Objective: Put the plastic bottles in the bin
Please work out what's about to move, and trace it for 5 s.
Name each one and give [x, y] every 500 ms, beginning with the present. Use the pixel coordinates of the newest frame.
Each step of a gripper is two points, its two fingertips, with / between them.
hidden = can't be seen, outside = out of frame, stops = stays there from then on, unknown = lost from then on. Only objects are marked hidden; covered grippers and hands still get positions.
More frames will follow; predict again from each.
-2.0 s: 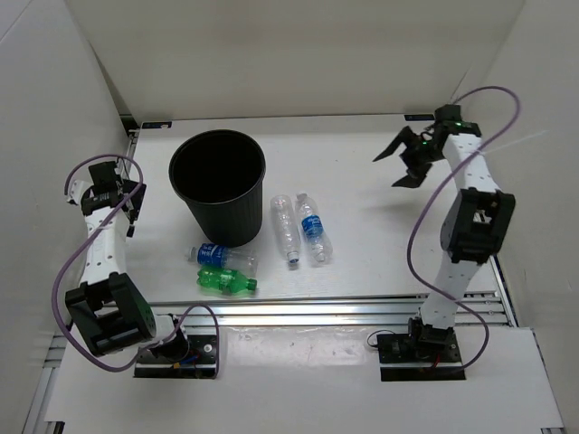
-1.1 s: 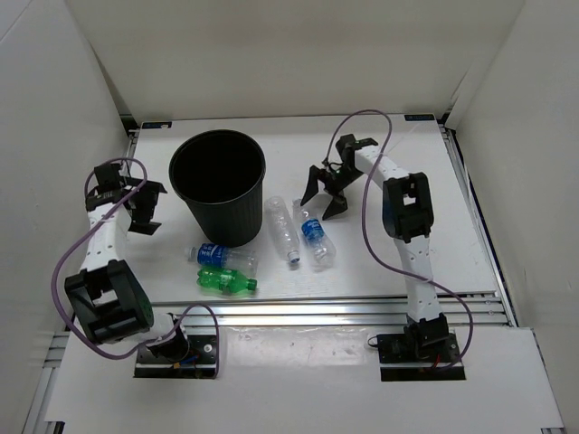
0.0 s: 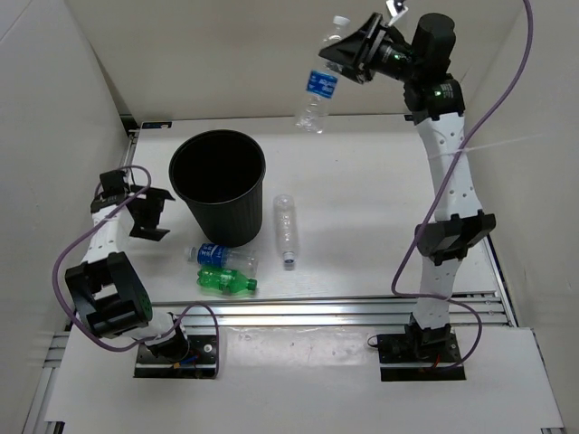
slim blue-label bottle: [322, 77] [257, 123] [225, 194] [228, 182] [238, 194] [238, 194] [238, 194] [238, 193] [241, 183] stops
clear unlabelled bottle: [286, 230] [287, 230] [287, 230] [287, 230] [287, 231] [291, 214] [290, 72] [210, 152] [211, 189] stops
robot's left gripper: [168, 230]/[173, 201] [180, 245]/[186, 217] [185, 244]/[194, 216] [173, 250]/[182, 221] [176, 262]/[184, 233] [175, 266]/[183, 238] [184, 265]/[193, 235] [176, 245]/[188, 216] [201, 269]/[206, 238] [212, 287]/[217, 257] [216, 304]/[223, 278]
robot's right gripper: [320, 53]/[327, 63] [248, 86]/[256, 95] [335, 70]/[351, 87] [290, 213]/[310, 227] [282, 221]/[301, 233] [289, 230]/[301, 239] [279, 68]/[291, 65] [204, 129]/[230, 113] [346, 100]/[383, 85] [335, 140]/[371, 131] [350, 142]/[386, 134]

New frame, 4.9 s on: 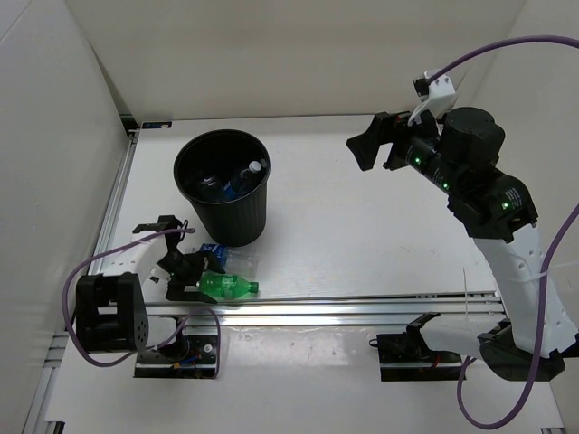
black bin: [223, 187] [223, 187] [223, 187] [223, 185] [204, 188] [186, 222] [197, 192] [198, 174] [197, 166] [206, 164] [210, 163]
slim blue-label bottle: [241, 183] [241, 183] [241, 183] [242, 181] [218, 189] hidden hidden [191, 185] [189, 182] [198, 182] [202, 180]
clear unlabelled bottle: [211, 189] [211, 189] [211, 189] [212, 186] [195, 195] hidden hidden [198, 196] [195, 191] [204, 191] [208, 189]
green bottle: [228, 286] [232, 290] [205, 225] [188, 160] [197, 213] hidden hidden [199, 211] [196, 204] [210, 202] [217, 198]
wide blue-label bottle: [224, 259] [223, 259] [223, 259] [223, 259] [223, 259] [230, 283] [237, 294] [245, 308] stops
robot's left gripper: [215, 302]/[222, 275] [220, 302]/[225, 281] [192, 235]/[196, 210] [170, 165]/[177, 139] [160, 207]/[173, 176] [171, 249]/[175, 218] [163, 229]/[169, 197] [166, 216]/[171, 185] [170, 201]/[177, 172] [170, 189]/[176, 159] [182, 164]/[190, 136]
robot's right gripper: [349, 140]/[386, 131] [350, 154]/[386, 146] [342, 152]/[377, 145] [340, 153]/[375, 146] [342, 151]/[378, 145] [341, 151]/[377, 145] [342, 152]/[378, 145] [341, 154]/[376, 147] stops

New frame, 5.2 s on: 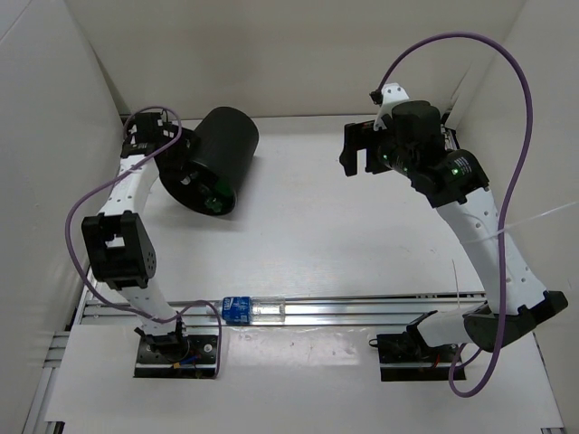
black bin: [210, 162] [215, 149] [206, 155] [201, 160] [203, 164] [189, 181] [200, 187] [185, 186] stops
slim blue-label bottle: [203, 179] [204, 159] [192, 160] [184, 160] [184, 160] [175, 173] [189, 188] hidden [186, 187] [181, 181] hidden
clear unlabelled bottle: [208, 187] [208, 171] [194, 173] [184, 174] [184, 175] [165, 189] hidden hidden hidden hidden hidden
green bottle: [218, 197] [207, 186] [189, 188] [180, 188] [188, 188] [175, 207] hidden hidden hidden hidden hidden
robot's left gripper: [191, 167]/[198, 140] [200, 141]/[202, 128] [192, 140]/[194, 128] [184, 111]/[186, 105] [190, 125]/[191, 122] [187, 145]/[189, 143] [220, 157]/[223, 156] [223, 169]/[234, 167] [221, 145]/[255, 138] [170, 123]/[206, 108] [213, 160]/[246, 156]
robot's right gripper: [342, 158]/[377, 150] [344, 163]/[380, 154] [345, 166]/[381, 158] [362, 162]/[397, 160] [364, 167]/[396, 170] [358, 170]/[389, 173] [354, 172]/[384, 176] [352, 171]/[381, 175] [350, 169]/[379, 173] [302, 193]/[320, 187] [292, 208]/[311, 197]

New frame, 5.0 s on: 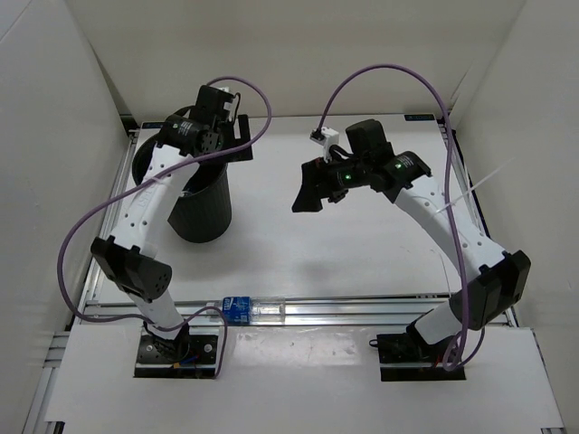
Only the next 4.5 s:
black bin: [183, 185] [188, 188] [208, 200] [237, 203] stops
slim blue-label bottle: hidden hidden [206, 197] [240, 194] [241, 193] [241, 193] [241, 193] [241, 193] [241, 195] [230, 199]
wide blue-label bottle: [248, 310] [248, 310] [248, 310] [248, 310] [248, 310] [245, 310] [240, 295] [235, 244] [238, 177] [256, 200]
robot's left gripper: [213, 160]/[246, 157] [234, 179]/[240, 179] [248, 181]/[255, 181] [238, 176]/[271, 171] [170, 142]/[202, 130] [131, 165]/[167, 156] [121, 185]/[159, 176] [80, 206]/[111, 189] [112, 203]/[142, 185] [135, 211]/[165, 193]
robot's right gripper: [292, 208]/[311, 197] [301, 212]/[321, 199] [312, 239]/[331, 223] [304, 270]/[318, 248] [285, 322]/[289, 288] [264, 325]/[264, 292] [249, 314]/[251, 294] [239, 280]/[247, 256] [243, 186]/[260, 166] [282, 162]/[315, 141]

